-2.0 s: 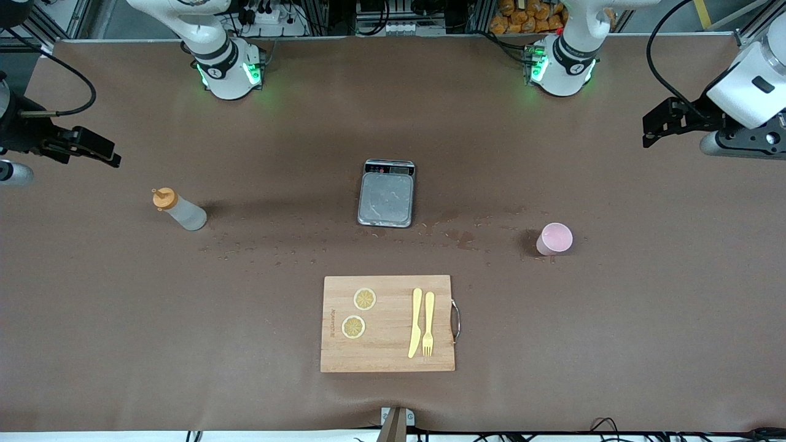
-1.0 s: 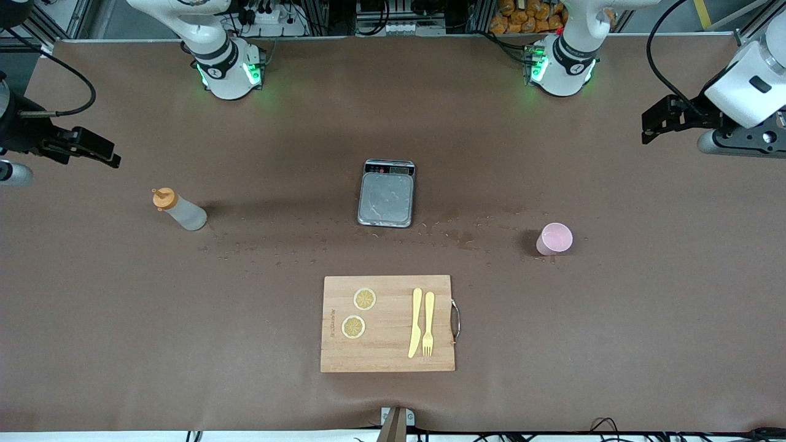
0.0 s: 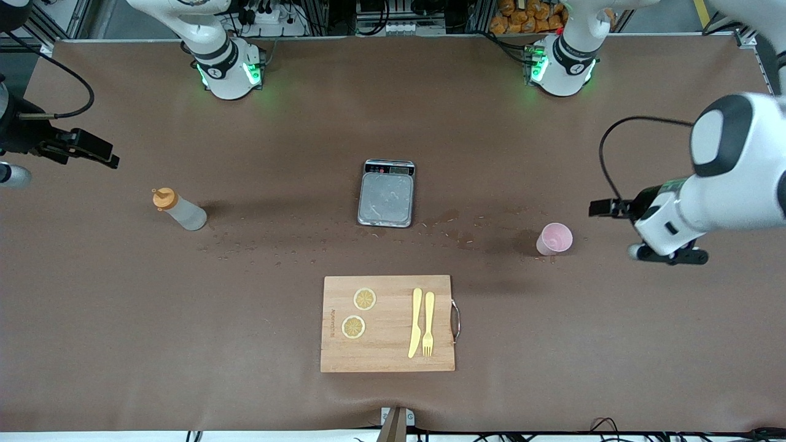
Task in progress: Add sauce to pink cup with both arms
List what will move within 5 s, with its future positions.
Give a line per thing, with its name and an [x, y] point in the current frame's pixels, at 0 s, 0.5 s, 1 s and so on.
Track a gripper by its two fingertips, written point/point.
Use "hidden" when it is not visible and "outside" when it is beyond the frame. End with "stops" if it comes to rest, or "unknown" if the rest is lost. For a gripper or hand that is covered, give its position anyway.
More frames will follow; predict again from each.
pink cup: [554, 239] [554, 239] [554, 239] [554, 239] [554, 239] [561, 241] [567, 241] [544, 228] [502, 210] [447, 194] [403, 189]
robot's left gripper: [592, 213]/[632, 215] [567, 241]/[604, 245] [561, 239]/[595, 243] [557, 236]/[586, 239] [565, 239]/[571, 239] [571, 248]/[573, 248] [583, 242]/[585, 242] [568, 229]/[570, 229] [514, 209]/[516, 209] [462, 192]/[463, 191] [407, 188]/[409, 188]
robot's right gripper: [69, 160]/[115, 164] [62, 158]/[106, 165] [49, 153]/[85, 172] [52, 144]/[77, 172] [63, 139]/[79, 172] [68, 143]/[76, 177] [84, 154]/[86, 188] [101, 162]/[98, 196] [118, 173]/[113, 206] [136, 185]/[130, 217] [146, 190]/[141, 222]

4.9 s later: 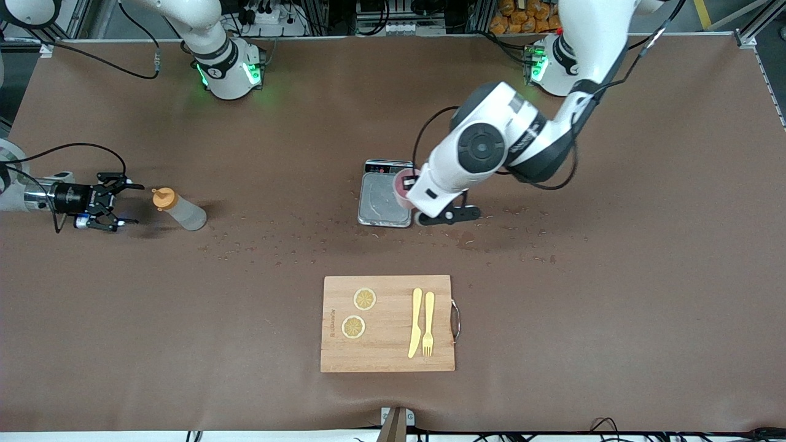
pink cup: [409, 189] [385, 188] [382, 188] hidden hidden hidden hidden hidden [382, 188] stops
sauce bottle with orange cap: [181, 210] [181, 210] [181, 210] [181, 210] [181, 210] [181, 212] [174, 214] [165, 216] [157, 218] [163, 220] [180, 220]
robot's left gripper: [420, 188]/[422, 187] [392, 186]/[394, 186] [394, 188]/[396, 188] [395, 188]/[396, 188] [394, 188]/[395, 187] [385, 189]/[404, 188] [376, 192]/[409, 189] [381, 185]/[418, 182] [434, 205]/[474, 198] [483, 205]/[526, 199] [559, 191]/[607, 189]
robot's right gripper: [143, 189]/[137, 220] [155, 192]/[150, 223] [171, 197]/[166, 227] [180, 200]/[175, 230] [187, 199]/[183, 229] [191, 204]/[188, 224] [189, 206]/[187, 224] [179, 211]/[176, 229] [169, 209]/[167, 229] [174, 212]/[172, 234] [192, 212]/[191, 230]

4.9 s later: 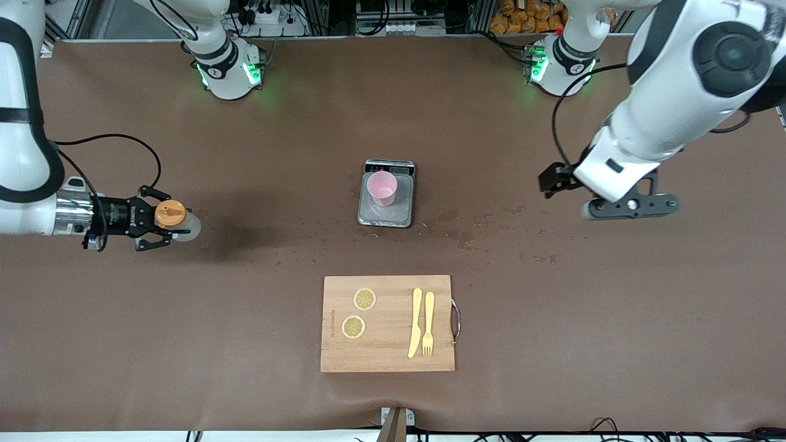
sauce bottle with orange cap: [177, 221] [206, 214] [236, 206] [265, 199] [285, 191] [303, 183] [319, 176] [321, 174] [327, 171] stops
robot's left gripper: [550, 193]/[597, 191] [633, 169]/[684, 172] [661, 131]/[717, 134] [659, 122]/[713, 126] [648, 120]/[702, 124] [644, 119]/[698, 124] [643, 119]/[697, 124] [646, 120]/[700, 124] [645, 132]/[699, 136] stops
robot's right gripper: [190, 212]/[190, 231] [204, 211]/[203, 229] [237, 202]/[236, 218] [266, 193]/[264, 209] [286, 184]/[283, 199] [304, 175]/[301, 189] [308, 167]/[305, 181] [308, 167]/[304, 180] [314, 162]/[310, 176] [317, 162]/[314, 175] [320, 164]/[317, 177]

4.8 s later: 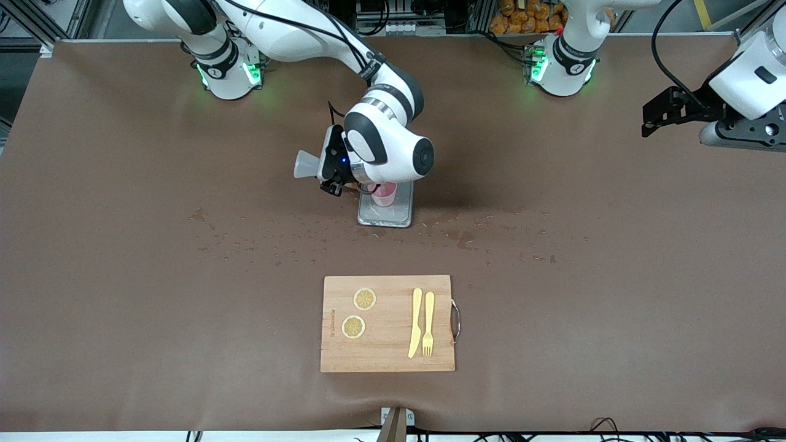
sauce bottle with orange cap: [335, 172] [330, 175] [324, 179] [308, 182] [279, 184] [250, 187] [221, 190] [192, 192] [179, 196] [176, 198] [176, 203]
robot's right gripper: [320, 164]/[316, 177] [321, 165]/[318, 178] [316, 175]/[313, 189] [306, 171]/[305, 186] [278, 170]/[277, 185] [254, 177]/[255, 192] [231, 185]/[233, 200] [202, 186]/[205, 200] [188, 189]/[191, 203] [186, 192]/[188, 205] [184, 198]/[186, 210]

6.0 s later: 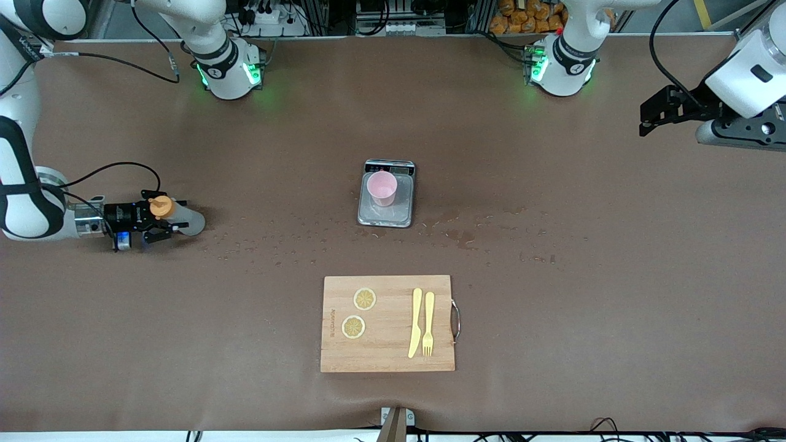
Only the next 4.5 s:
robot's right gripper: [186, 204]/[188, 223] [179, 204]/[181, 230] [158, 203]/[162, 234] [118, 197]/[126, 229] [92, 187]/[106, 219] [117, 173]/[143, 202] [97, 151]/[128, 178] [53, 128]/[94, 142] [60, 151]/[106, 158] [57, 158]/[105, 164]

